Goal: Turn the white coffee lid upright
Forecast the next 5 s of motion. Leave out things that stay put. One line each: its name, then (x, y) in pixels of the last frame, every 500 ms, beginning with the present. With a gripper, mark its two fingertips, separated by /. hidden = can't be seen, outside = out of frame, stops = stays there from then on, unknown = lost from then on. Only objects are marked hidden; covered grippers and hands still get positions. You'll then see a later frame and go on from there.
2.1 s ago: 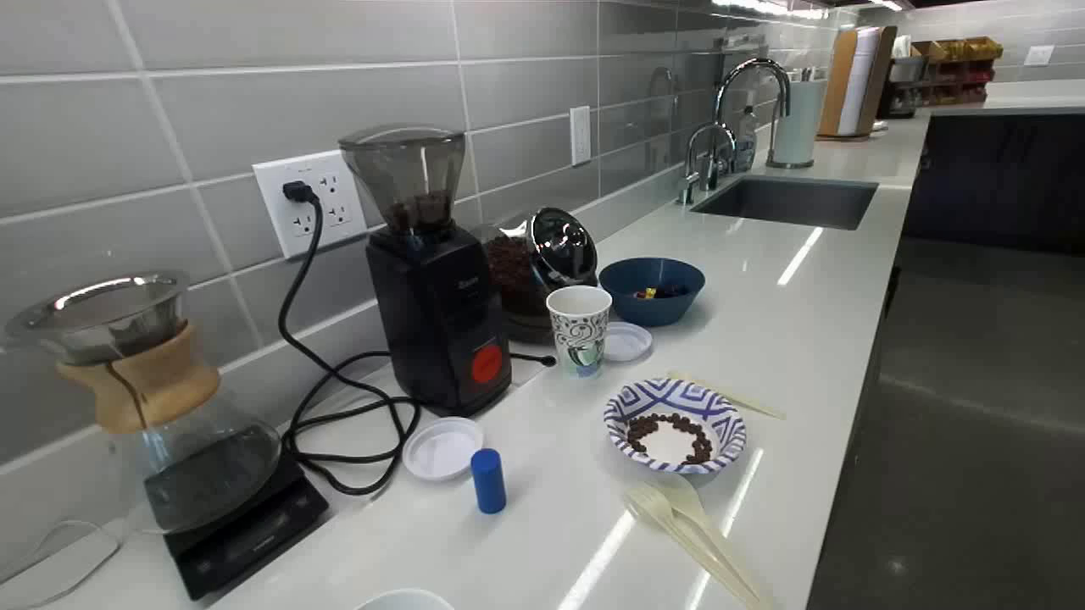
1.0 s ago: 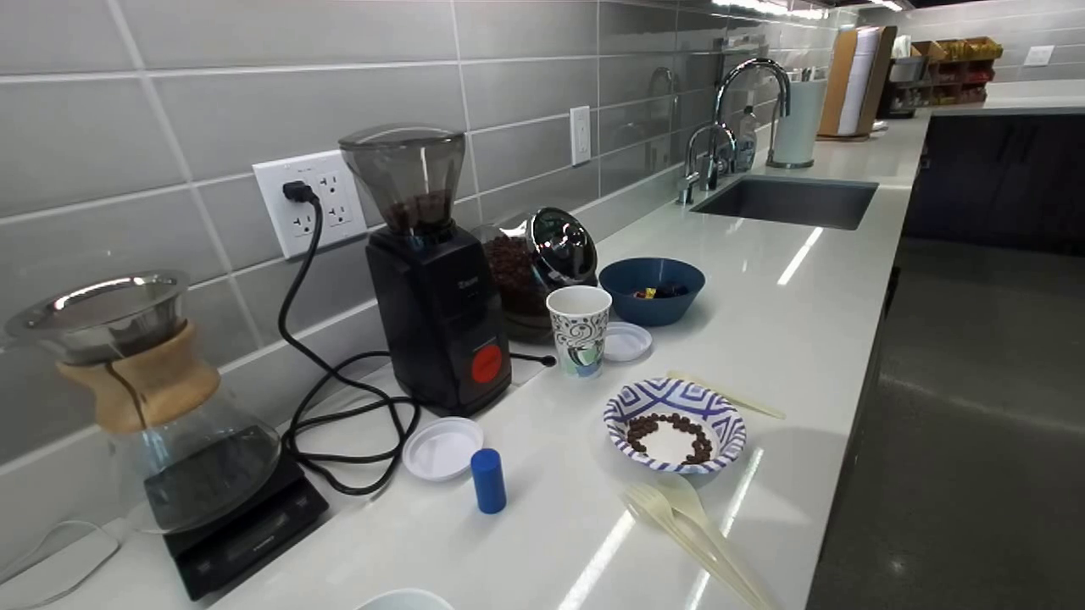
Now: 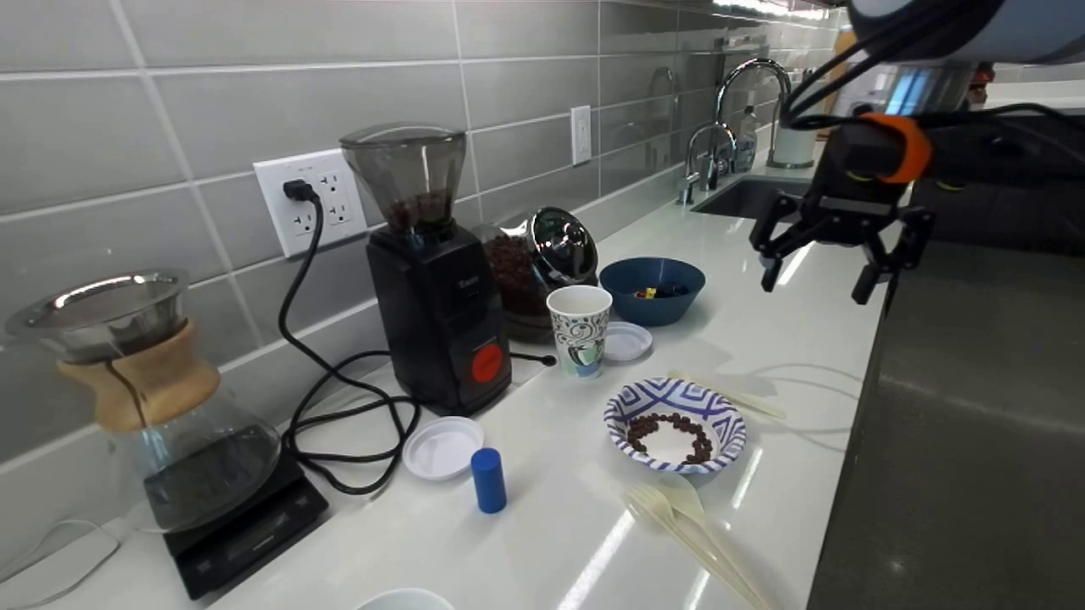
white coffee cup lid: (622, 342) (622, 342) (622, 342) (622, 342) (622, 342) (622, 342) (621, 343) (621, 344) (679, 342) (735, 344) (763, 351)
gripper: (854, 299)/(770, 288) (809, 312)/(732, 300) (805, 308)/(728, 295) (736, 326)/(671, 306) (697, 342)/(642, 321) (669, 348)/(631, 332) (645, 347)/(637, 344) (648, 346)/(647, 346) (705, 349)/(704, 348) (781, 347)/(779, 346) (804, 360)/(785, 348)

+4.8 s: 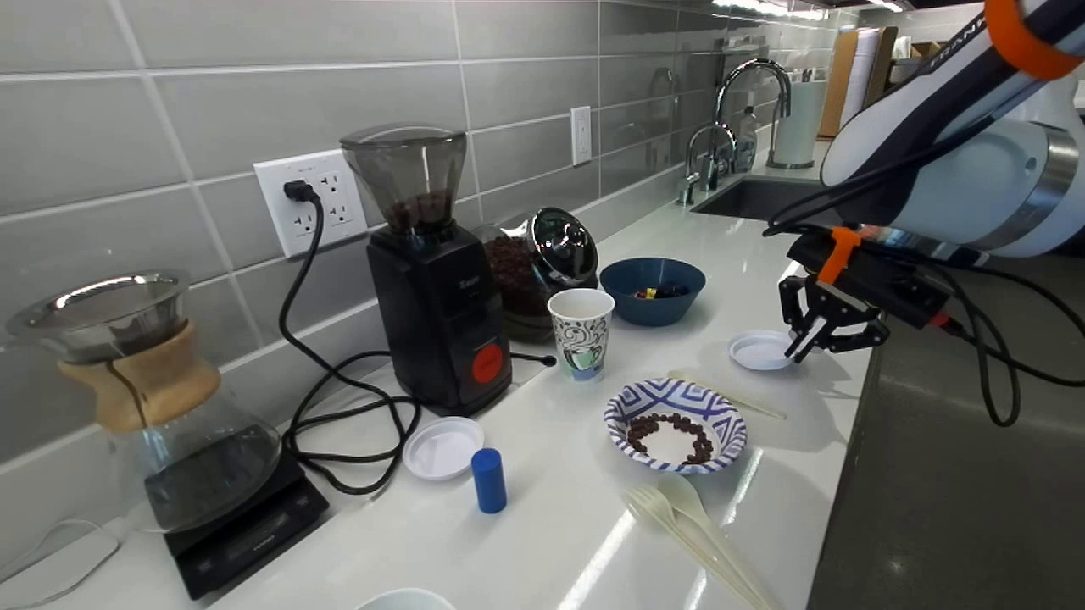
gripper: (796, 357)/(790, 353) (819, 349)/(779, 324) (868, 326)/(793, 300) (864, 323)/(790, 298) (810, 339)/(746, 309) (804, 353)/(743, 323) (796, 347)/(738, 316) stops

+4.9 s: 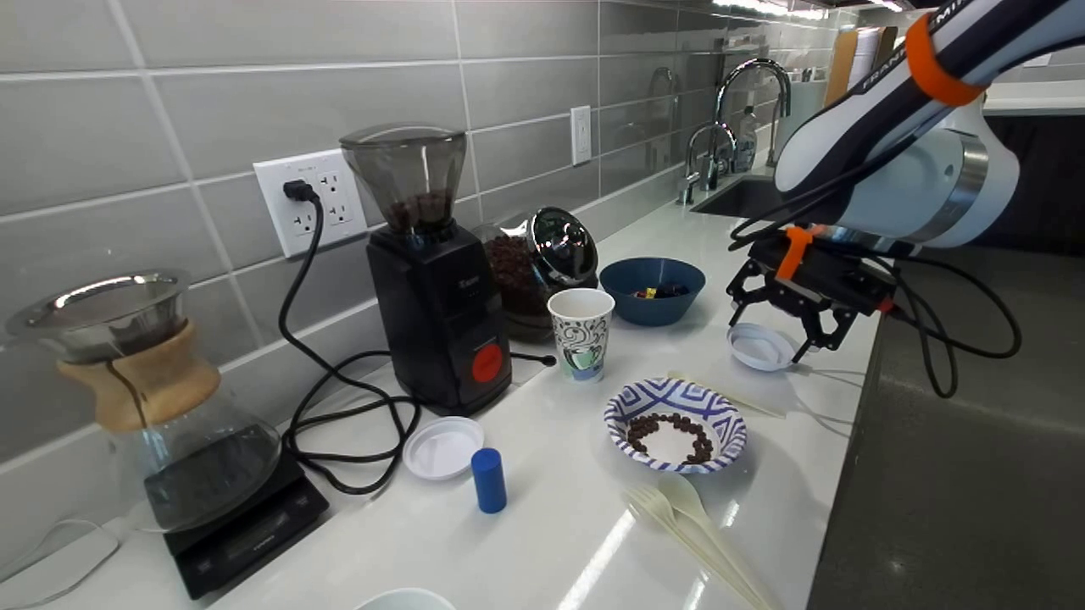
white coffee cup lid: (761, 347) (758, 351) (756, 352) (756, 352) (758, 353) (764, 354) (782, 347) (777, 343) (768, 329) (725, 307) (692, 316)
gripper: (792, 356)/(736, 324) (790, 345)/(734, 313) (783, 339)/(726, 308) (782, 350)/(725, 319) (779, 354)/(723, 324) (786, 363)/(727, 333) (796, 368)/(736, 339) (785, 366)/(747, 348) (761, 344)/(756, 341) (725, 320)/(722, 318) (672, 324)/(669, 321)

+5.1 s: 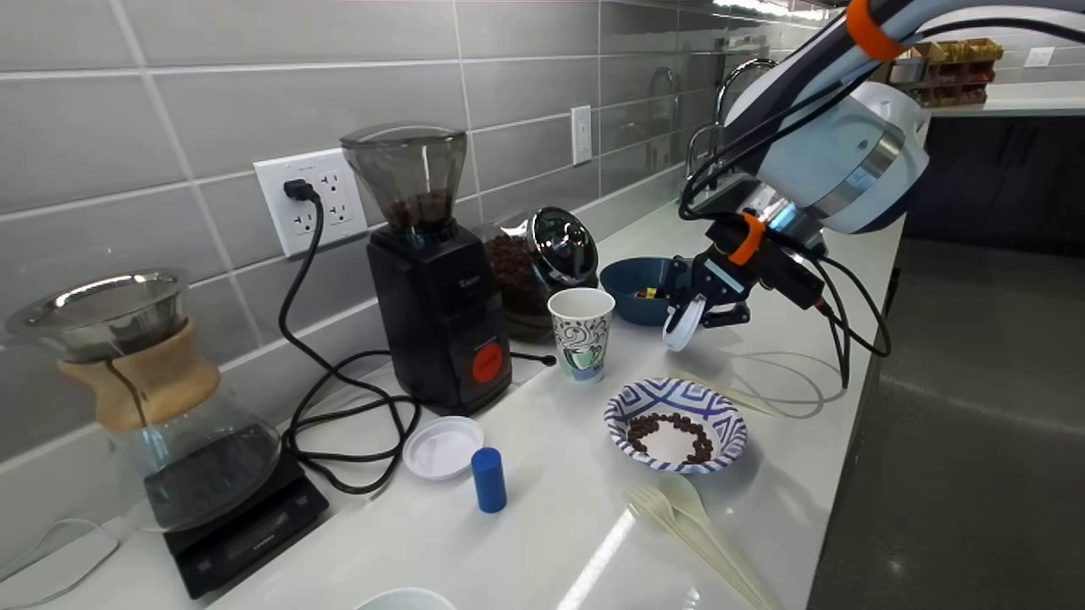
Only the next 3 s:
white coffee cup lid: (685, 322) (686, 332) (672, 347) stops
gripper: (672, 333)/(668, 331) (684, 352)/(662, 335) (721, 353)/(675, 320) (767, 339)/(705, 320) (783, 298)/(711, 306) (809, 220)/(726, 232) (850, 161)/(757, 170)

